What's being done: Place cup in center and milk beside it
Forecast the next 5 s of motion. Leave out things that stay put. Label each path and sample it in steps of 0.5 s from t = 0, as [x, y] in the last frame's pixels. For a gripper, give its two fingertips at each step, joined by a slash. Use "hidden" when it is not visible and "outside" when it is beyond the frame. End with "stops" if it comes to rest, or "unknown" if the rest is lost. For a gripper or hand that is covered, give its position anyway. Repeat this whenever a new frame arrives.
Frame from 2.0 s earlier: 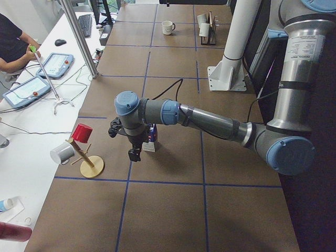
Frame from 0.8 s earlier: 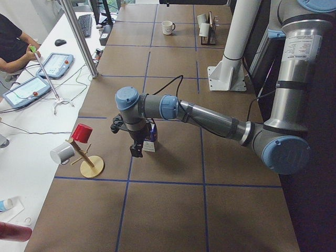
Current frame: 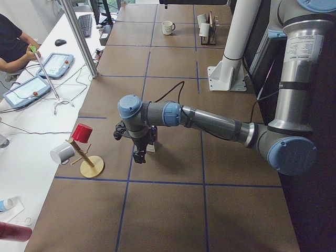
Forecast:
white mug with dark handle: [168, 28] [168, 28] [168, 28] [166, 29] [164, 31] [162, 36] [156, 51] [154, 62] [153, 70] [154, 72] [155, 74]
left gripper: [137, 162]/[142, 163] [137, 161]/[142, 161] [136, 159]/[142, 160] [136, 158]/[142, 158] [137, 156]/[142, 156] [137, 155]/[142, 155] [138, 155]/[143, 156] [139, 156]/[144, 156] [140, 156]/[145, 157] [140, 157]/[145, 157] [141, 152]/[146, 152]
right gripper: [165, 8]/[166, 8] [165, 16]/[166, 15] [164, 23]/[165, 21] [164, 26]/[164, 24] [163, 27]/[164, 26] [162, 32]/[162, 30] [157, 47]/[158, 45] [156, 57]/[157, 55] [155, 65]/[156, 63] [155, 67]/[156, 65] [157, 59]/[158, 57]

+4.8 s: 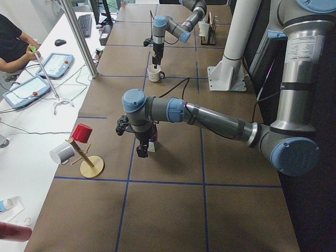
blue and white milk carton: [149, 138] [149, 138] [149, 138] [149, 138] [149, 138] [149, 138] [149, 138] [149, 138] [145, 116] [146, 95] [148, 77]
left gripper: [140, 157]/[145, 157] [142, 147]/[146, 146] [144, 136]/[147, 135] [145, 131]/[148, 130] [145, 131]/[148, 129] [145, 131]/[148, 129] [145, 131]/[147, 129] [144, 131]/[147, 129] [143, 110]/[145, 107] [144, 88]/[146, 85] [147, 70]/[148, 67]
right gripper: [155, 68]/[156, 66] [159, 47]/[161, 45] [162, 26]/[165, 24] [165, 14]/[168, 13] stops

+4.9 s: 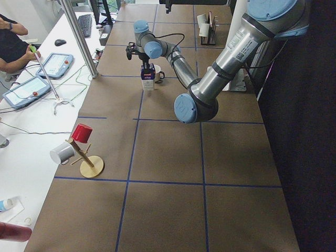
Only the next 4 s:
left gripper: [146, 70]/[148, 67] [147, 69]/[148, 66] [148, 68]/[149, 65] [149, 66]/[150, 63] [150, 73]/[152, 71] [149, 101]/[151, 102] [148, 135]/[151, 137] [147, 173]/[152, 175] [148, 187]/[153, 189]

